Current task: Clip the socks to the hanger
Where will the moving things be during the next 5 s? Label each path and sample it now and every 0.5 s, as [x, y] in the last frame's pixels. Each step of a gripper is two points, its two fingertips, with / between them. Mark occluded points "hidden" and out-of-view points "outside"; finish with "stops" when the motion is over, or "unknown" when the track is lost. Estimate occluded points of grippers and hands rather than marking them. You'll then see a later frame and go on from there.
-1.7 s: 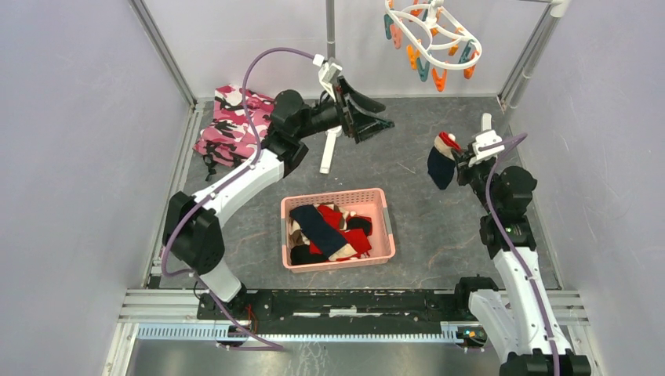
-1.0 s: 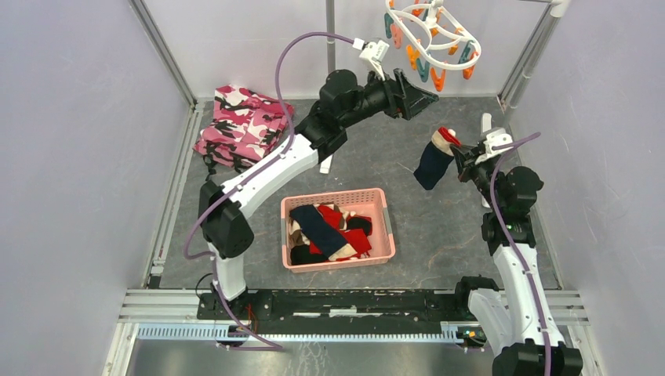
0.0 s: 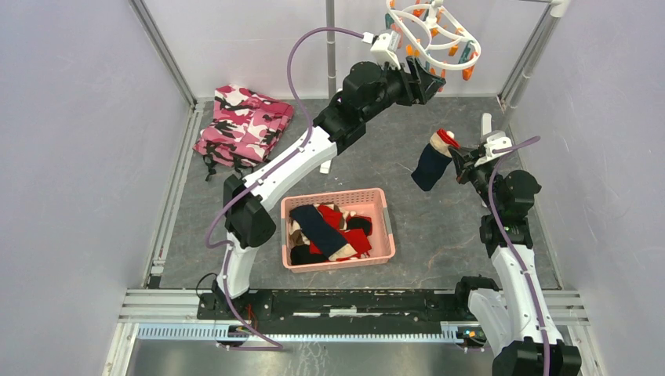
robot's left gripper: [425, 79]/[444, 80] [434, 76]/[450, 77] [436, 72]/[450, 73] [435, 75]/[451, 76] [433, 83]/[448, 85] [434, 77]/[449, 77] [442, 71]/[457, 71] [444, 75]/[458, 75] [412, 89]/[424, 92] [302, 66]/[318, 69] [322, 62]/[337, 67]

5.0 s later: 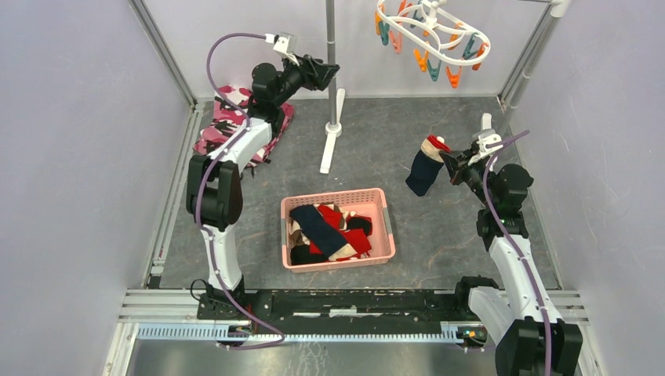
navy sock with red and beige cuff: [426, 166] [425, 166] [424, 167] [422, 167] [418, 167] [415, 167] [410, 166] stops
white oval clip hanger: [432, 37] [438, 37] [413, 43] [390, 44] [368, 42] [351, 41] [352, 41] stops
grey pole rack with white feet: [441, 89] [445, 89] [413, 95] [391, 97] [375, 97] [368, 97] stops
robot's left gripper: [324, 61]/[338, 66] [335, 55]/[339, 57] [316, 67]/[321, 68] [267, 73]/[272, 73] [243, 74]/[264, 67] [316, 83]/[329, 83] [331, 68]/[344, 70] [337, 66]/[351, 67] [341, 64]/[356, 65] [341, 56]/[356, 57] [343, 52]/[358, 53]
robot's right gripper: [442, 151]/[442, 151] [441, 151]/[441, 151] [440, 152]/[440, 152] [438, 152]/[438, 152] [432, 153]/[432, 153] [429, 151]/[429, 151] [422, 150]/[422, 150] stops

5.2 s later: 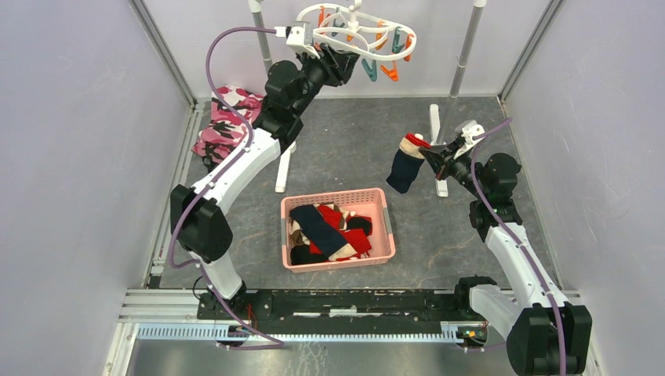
navy sock with red and beige cuff: [406, 163] [387, 152] [368, 141] [360, 131] [352, 120] stops
white oval clip hanger: [356, 37] [348, 36] [339, 35] [335, 35] [331, 35] stops
robot's left gripper: [345, 51]/[357, 52] [350, 52]/[355, 52] [349, 51]/[353, 52] [347, 53]/[351, 53] [342, 52]/[349, 52] [335, 54]/[349, 54] [332, 53]/[350, 54] [320, 54]/[338, 54] [319, 59]/[334, 60] stops
robot's right gripper: [421, 148]/[421, 148] [419, 148]/[419, 148] [382, 122]/[382, 122] [366, 110]/[366, 110] [363, 101]/[363, 101] stops

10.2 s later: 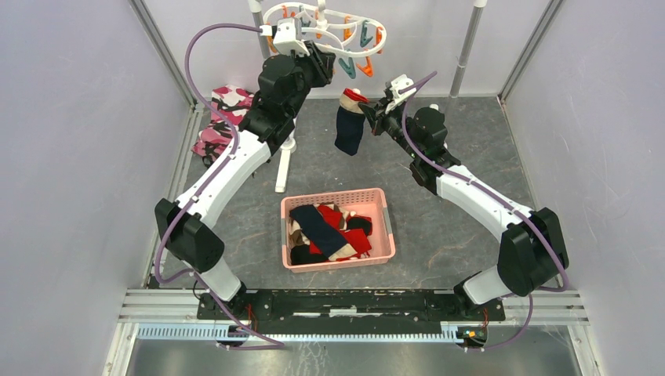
navy sock with red and beige cuff: [350, 122] [348, 120] [344, 115] [340, 109] [338, 109] [338, 108] [339, 106] stops
robot's right gripper: [361, 102]/[361, 102] [359, 100]/[359, 100] [347, 87]/[347, 87] [349, 88]/[349, 88] [347, 87]/[347, 87] [349, 86]/[349, 86] [343, 84]/[343, 84] [346, 80]/[346, 80] stops

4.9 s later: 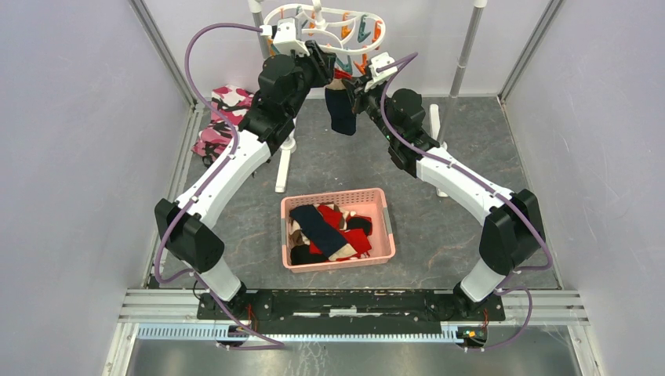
navy sock with red and beige cuff: [340, 102] [332, 103] [311, 103] [320, 107] [301, 101] [306, 103] stops
red sock: [344, 228] [344, 228] [344, 228] [344, 228] [344, 228] [344, 228] [344, 228] [344, 228] [344, 228] [344, 228] [343, 206]
robot's left gripper: [322, 56]/[333, 54] [309, 61]/[335, 57] [295, 75]/[324, 71] [277, 117]/[307, 116] [286, 174]/[311, 176] [295, 176]/[316, 177] [296, 185]/[315, 185] [290, 194]/[308, 194] [290, 190]/[306, 192] stops
robot's right gripper: [345, 78]/[345, 78] [340, 82]/[349, 77] [336, 113]/[357, 98] [344, 158]/[361, 136] [343, 184]/[355, 160] [342, 194]/[352, 173] [341, 206]/[350, 185] [342, 216]/[348, 202] [334, 218]/[341, 207] [331, 213]/[331, 213] [338, 184]/[338, 184]

